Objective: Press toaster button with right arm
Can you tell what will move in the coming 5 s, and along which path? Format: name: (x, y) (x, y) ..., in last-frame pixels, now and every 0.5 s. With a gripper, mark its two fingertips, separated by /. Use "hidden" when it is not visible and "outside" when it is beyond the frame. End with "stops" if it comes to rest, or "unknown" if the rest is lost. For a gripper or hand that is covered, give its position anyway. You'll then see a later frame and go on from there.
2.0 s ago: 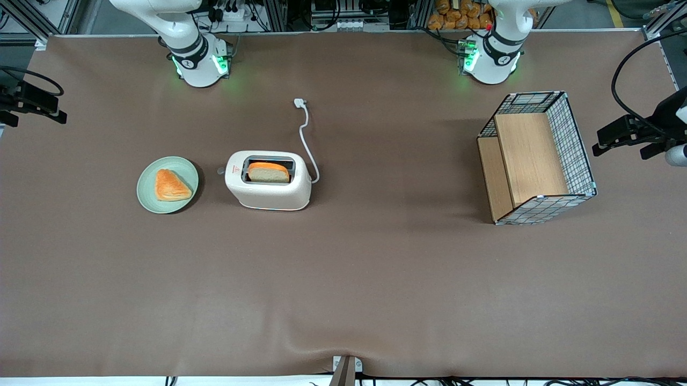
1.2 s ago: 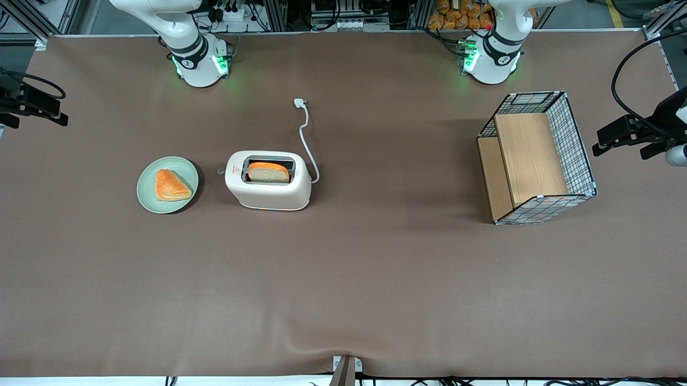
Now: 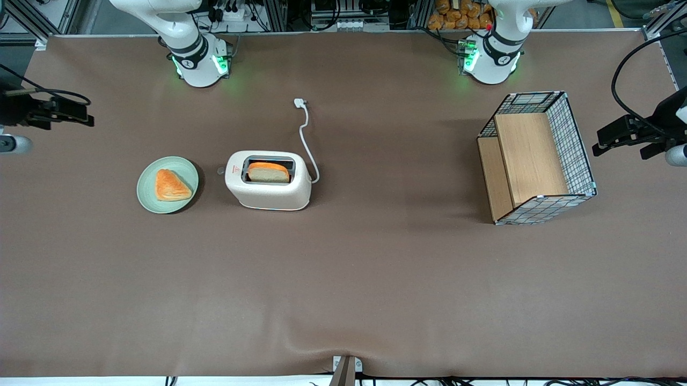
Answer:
gripper: (54, 125)/(94, 122) (103, 134)/(134, 129) (151, 142)/(174, 137) (192, 146)/(193, 146) (201, 154)/(201, 154) (214, 160)/(214, 160) (218, 163)/(219, 163) (220, 167)/(220, 167) (221, 169)/(221, 169) stops

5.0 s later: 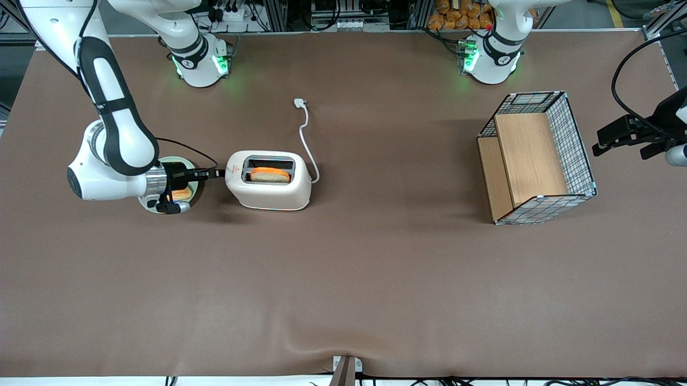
gripper: (224, 172)/(224, 172) (226, 175)/(226, 175) (227, 176)/(228, 176) (228, 177)/(228, 177) (228, 177)/(228, 177) (224, 175)/(226, 175) (181, 167)/(188, 166) (133, 174)/(156, 172) (80, 184)/(116, 181) (33, 165)/(75, 163) (28, 131)/(70, 130)

